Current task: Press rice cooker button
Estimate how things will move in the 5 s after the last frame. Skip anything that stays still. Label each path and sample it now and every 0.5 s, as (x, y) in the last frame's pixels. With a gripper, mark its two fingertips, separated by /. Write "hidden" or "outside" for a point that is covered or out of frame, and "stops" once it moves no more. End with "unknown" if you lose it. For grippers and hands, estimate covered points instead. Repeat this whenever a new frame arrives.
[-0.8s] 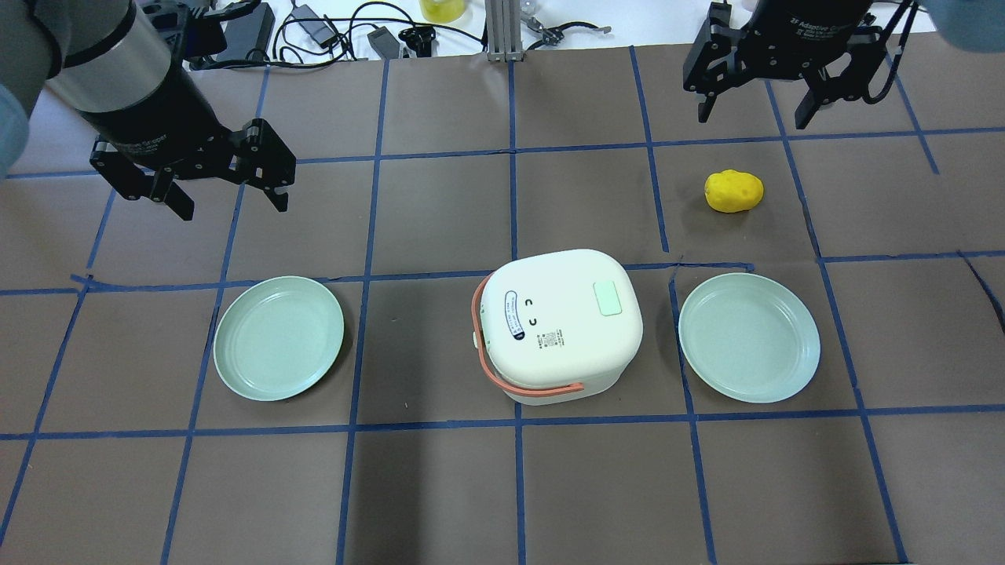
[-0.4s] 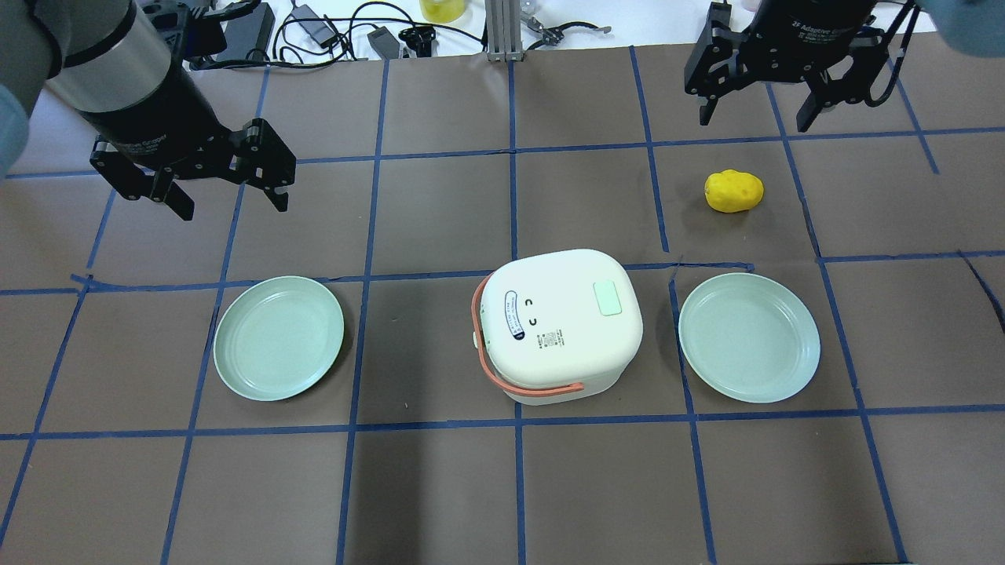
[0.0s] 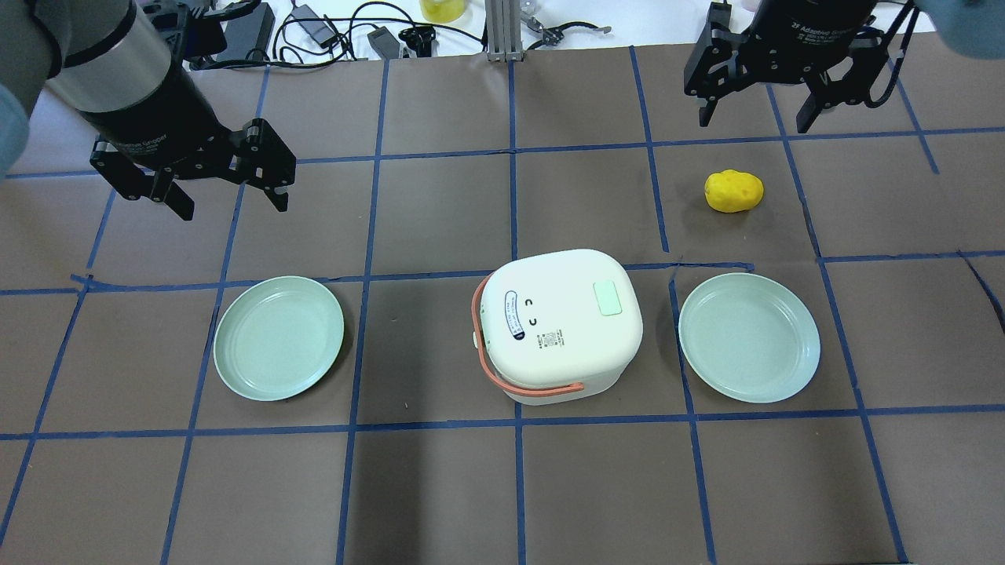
robot's right gripper: (707, 119)/(797, 126) (707, 119)/(797, 126) (707, 121)/(797, 127) (707, 121)/(797, 127) (707, 121)/(797, 128) (691, 154)/(767, 158) (647, 260)/(662, 259) (618, 297)/(618, 297) (611, 302)/(611, 302) (609, 303)/(609, 303) (599, 276)/(629, 274)

